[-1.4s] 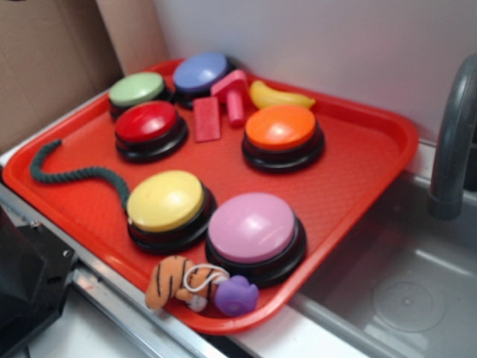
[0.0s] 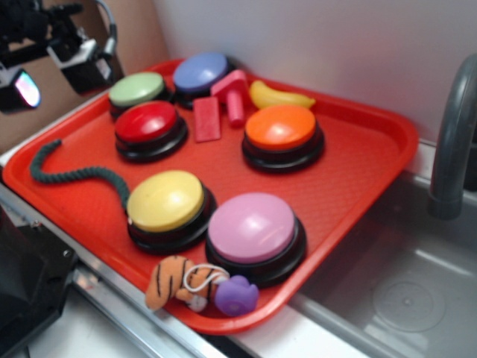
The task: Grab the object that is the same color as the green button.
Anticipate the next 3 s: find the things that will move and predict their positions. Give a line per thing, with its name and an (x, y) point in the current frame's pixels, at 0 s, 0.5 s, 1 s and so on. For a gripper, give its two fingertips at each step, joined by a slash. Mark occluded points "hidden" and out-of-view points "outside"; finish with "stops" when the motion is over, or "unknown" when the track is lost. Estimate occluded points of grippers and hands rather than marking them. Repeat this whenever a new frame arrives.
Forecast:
dark green rope: (77, 175) (77, 175) (77, 175) (75, 175) (72, 161) (80, 127) (88, 92)
black robot gripper: (30, 104)/(86, 90) (57, 153)/(111, 138) (78, 191)/(130, 175) (86, 195)/(130, 184) (88, 172)/(114, 167) (80, 120)/(100, 118) (73, 67)/(86, 69)

